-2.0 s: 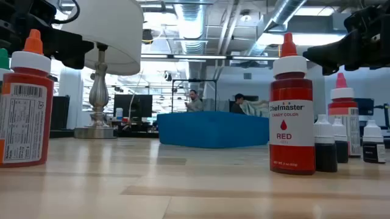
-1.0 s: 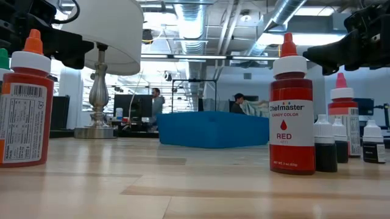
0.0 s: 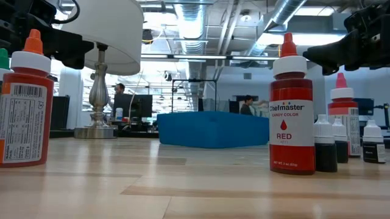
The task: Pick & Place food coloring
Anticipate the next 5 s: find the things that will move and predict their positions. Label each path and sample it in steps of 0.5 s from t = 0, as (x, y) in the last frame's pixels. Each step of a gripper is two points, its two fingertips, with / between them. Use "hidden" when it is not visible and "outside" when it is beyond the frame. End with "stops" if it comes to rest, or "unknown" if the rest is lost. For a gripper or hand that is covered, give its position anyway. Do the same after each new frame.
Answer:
robot's left gripper: (92, 47)/(81, 42) (90, 31)/(79, 20) (99, 37)/(92, 28) (100, 32)/(93, 27) (99, 28)/(92, 22) stops
robot's right gripper: (308, 53)/(304, 56) (308, 50)/(304, 54) (313, 13)/(308, 20) (299, 27)/(294, 33) (319, 37)/(312, 45) (345, 45)/(333, 58) (348, 70)/(336, 76) (347, 73)/(336, 80) (347, 81)/(337, 87) (343, 87)/(336, 90) (341, 87)/(336, 90)

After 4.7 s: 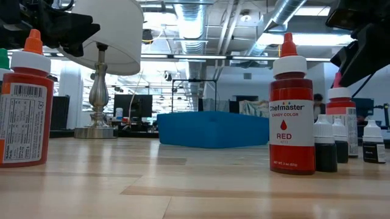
pink-capped food coloring bottle: (341, 119) (337, 117) (333, 115) (308, 102) (278, 87) (247, 71) (233, 92) (225, 110) (222, 119) stops
robot's right gripper: (343, 86)/(336, 90) (339, 87)/(336, 89) (335, 87)/(333, 88) (319, 68)/(317, 69) (278, 42)/(278, 43) (252, 53)/(253, 53) (236, 76)/(237, 77) (224, 93)/(225, 94) (222, 104)/(223, 104) stops

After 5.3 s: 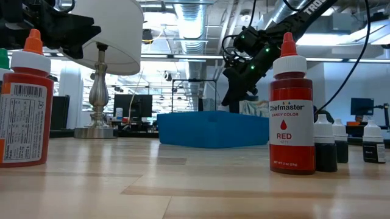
robot's left gripper: (100, 30)/(94, 24) (100, 34)/(94, 27) (98, 19)/(90, 11) (96, 31)/(81, 19) (49, 26)/(29, 6) (36, 37)/(14, 21) (57, 32)/(30, 13) (53, 42)/(23, 24) (53, 56)/(23, 42) (51, 55)/(33, 46) (43, 52)/(35, 48)
robot's right gripper: (223, 104)/(224, 104) (223, 104)/(226, 105) (236, 64)/(237, 66) (260, 21)/(256, 27) (268, 18)/(261, 25) (272, 18)/(262, 26) (278, 9)/(267, 17) stops

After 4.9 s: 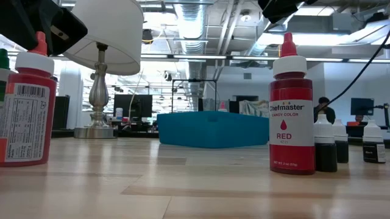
orange-capped food coloring bottle: (29, 106) (31, 106) (79, 89) (147, 61) (186, 64) (197, 80) (204, 97) (210, 114) (210, 116) (210, 118) (211, 120)
robot's left gripper: (44, 53)/(35, 48) (49, 52)/(42, 49) (87, 48)/(83, 45) (151, 19)/(149, 17) (186, 37)/(186, 37) (202, 73)/(202, 72) (208, 88)/(208, 87) (208, 98)/(208, 98) (207, 101)/(208, 100) (208, 99)/(209, 98) (207, 106)/(208, 105)
robot's right gripper: (279, 7)/(268, 15) (279, 7)/(268, 15) (279, 7)/(268, 15) (279, 7)/(268, 14) (278, 9)/(266, 15) (272, 15)/(262, 20) (279, 23)/(269, 29) stops

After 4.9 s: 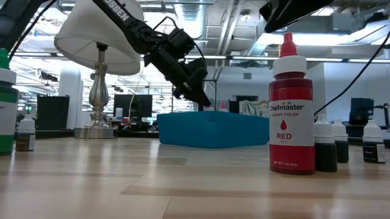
robot's left gripper: (207, 106)/(208, 106) (207, 106)/(209, 105) (204, 104)/(207, 103) (186, 57)/(185, 53) (151, 24)/(147, 17) (136, 9)/(131, 1) (133, 6)/outside stops
robot's right gripper: (280, 25)/(270, 31) (280, 25)/(270, 31) (281, 32)/(272, 38) (281, 42)/(272, 47) (294, 1)/(279, 12) (311, 27)/(289, 40) (310, 34)/(287, 47) (302, 40)/(280, 53) (301, 50)/(279, 62) (295, 57)/(280, 65) (290, 58)/(283, 61)

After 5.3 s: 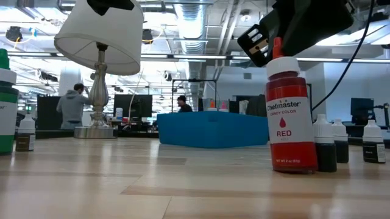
red-capped food coloring bottle: (289, 111) (260, 71) (241, 69) (233, 91) (233, 113) (234, 120) stops
robot's left gripper: (133, 7)/outside (132, 9)/(128, 1) (129, 13)/(125, 7) stops
robot's right gripper: (284, 59)/(278, 62) (262, 30)/(259, 32) (242, 40)/(241, 41) (236, 73)/(236, 73) (234, 98)/(234, 98) (232, 106)/(232, 106) (232, 107)/(233, 107) (232, 106)/(232, 106) (229, 98)/(230, 99) (237, 62)/(238, 64) (270, 24)/(264, 30)

